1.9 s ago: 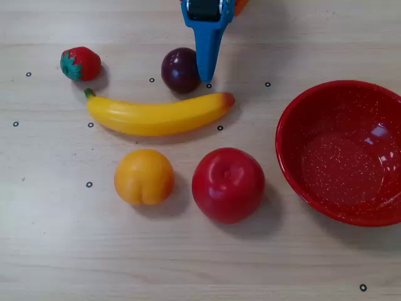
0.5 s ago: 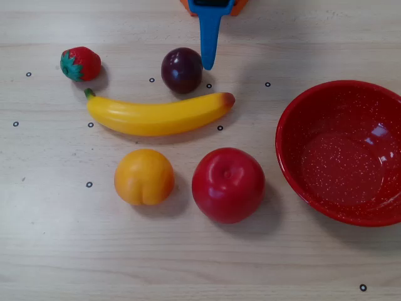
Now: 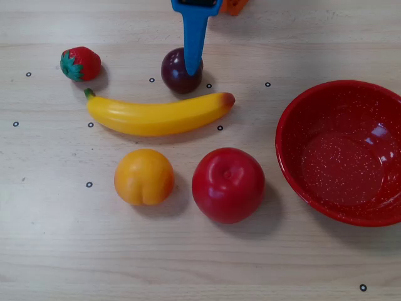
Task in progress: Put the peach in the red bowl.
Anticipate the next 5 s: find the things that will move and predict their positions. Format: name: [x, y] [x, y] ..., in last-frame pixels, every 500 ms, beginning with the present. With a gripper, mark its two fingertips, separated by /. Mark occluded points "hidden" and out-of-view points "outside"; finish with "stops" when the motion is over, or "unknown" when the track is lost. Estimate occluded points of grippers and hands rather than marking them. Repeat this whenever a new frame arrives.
blue robot gripper: [192, 74]/[193, 68] [163, 108]/[169, 87] [151, 151]/[162, 112] [139, 193]/[155, 136] [130, 218]/[149, 151] [124, 217]/[145, 152] [126, 221]/[146, 152] [124, 230]/[146, 155] [123, 233]/[147, 156] [127, 230]/[147, 156] [132, 219]/[147, 156]

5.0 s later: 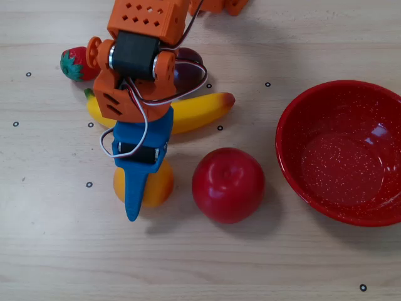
yellow-orange peach: [143, 179] [141, 167] [139, 156] [135, 135] [222, 89] [323, 98] [346, 132] [345, 159] [353, 176] [358, 186] [358, 186]
blue robot gripper: [132, 219]/[147, 156] [130, 208]/[145, 146] [127, 196]/[144, 136] [123, 174]/[141, 116] [231, 123]/[214, 77] [355, 128]/[301, 90] [382, 162]/[324, 123] [375, 178]/[323, 138] [385, 139]/[332, 107] [334, 84]/[301, 63] [222, 25]/[222, 19]

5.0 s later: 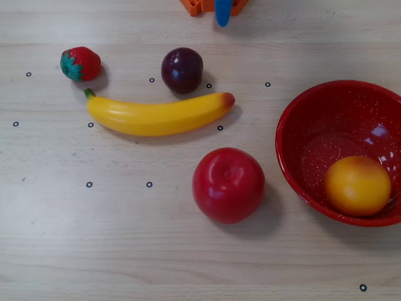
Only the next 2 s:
blue robot gripper: [222, 25]/[222, 19] [212, 60]/[212, 54] [213, 84]/[213, 78] stops

